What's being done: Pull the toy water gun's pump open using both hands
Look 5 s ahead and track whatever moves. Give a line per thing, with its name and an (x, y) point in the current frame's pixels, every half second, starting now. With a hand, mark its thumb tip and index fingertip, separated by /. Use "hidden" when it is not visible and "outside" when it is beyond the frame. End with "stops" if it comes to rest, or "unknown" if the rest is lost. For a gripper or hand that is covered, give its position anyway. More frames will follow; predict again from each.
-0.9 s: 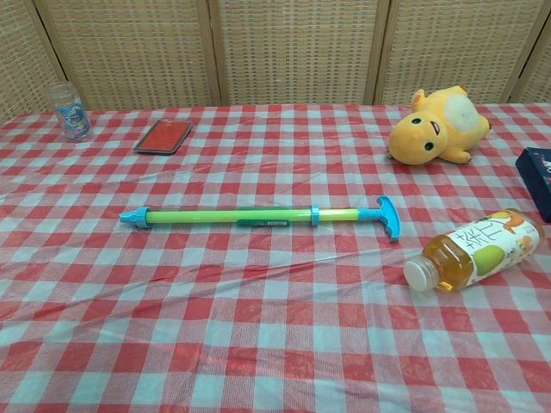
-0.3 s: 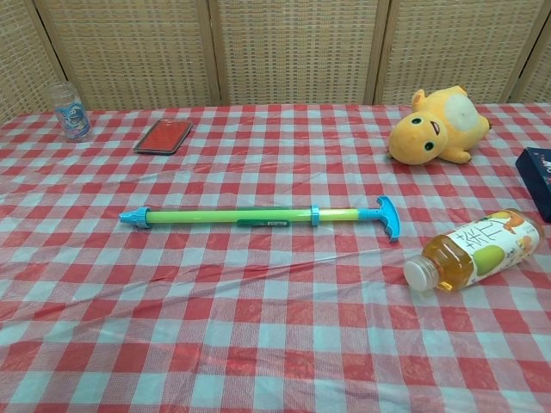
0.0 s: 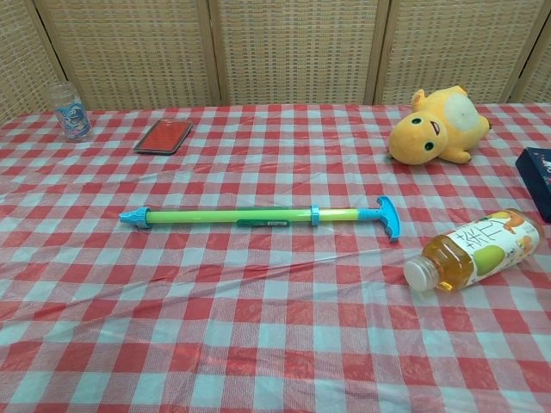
green and blue toy water gun: (261, 216) (261, 216) (261, 216) (261, 216) (262, 213) (263, 213) (267, 214) (265, 199) (258, 167) (257, 153) (263, 155)
left robot hand: outside outside outside outside outside outside outside outside (36, 127)/(59, 78) (74, 140)/(94, 98) (120, 153)/(134, 118)
right robot hand: outside (529, 189)/(489, 71) (399, 190)/(382, 157) (375, 210)/(362, 188) (367, 226)/(356, 205) (365, 229)/(356, 209) (370, 228)/(367, 213) (371, 211)/(370, 194) (374, 180)/(371, 162) (376, 167)/(373, 148) (380, 171)/(379, 152)

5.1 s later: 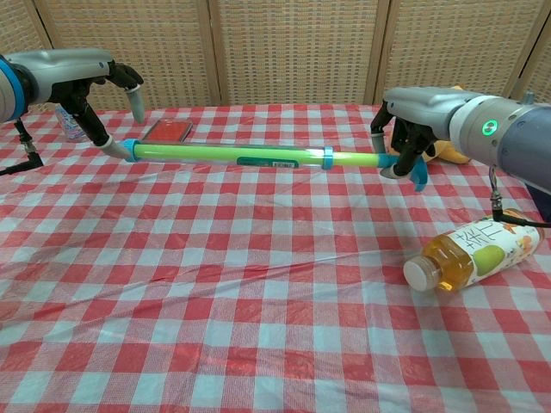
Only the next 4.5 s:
green and blue toy water gun: (265, 156) (272, 157) (277, 159) (282, 157) (275, 157) (270, 152) (279, 150) (285, 174) (285, 200) (283, 195)
left robot hand: (127, 155)/(139, 120) (142, 163)/(152, 134) (156, 165)/(162, 143) (156, 166)/(161, 144) (122, 169)/(127, 147) (80, 170)/(86, 149) (62, 178)/(70, 156) (60, 183)/(79, 137) (34, 188)/(63, 104) (0, 189)/(26, 100)
right robot hand: (381, 173)/(381, 153) (387, 175)/(387, 156) (393, 177)/(392, 158) (399, 175)/(398, 156) (424, 171)/(422, 152) (462, 158)/(461, 140) (492, 149)/(497, 130) (505, 162)/(498, 119) (526, 168)/(499, 90) (549, 155)/(522, 74)

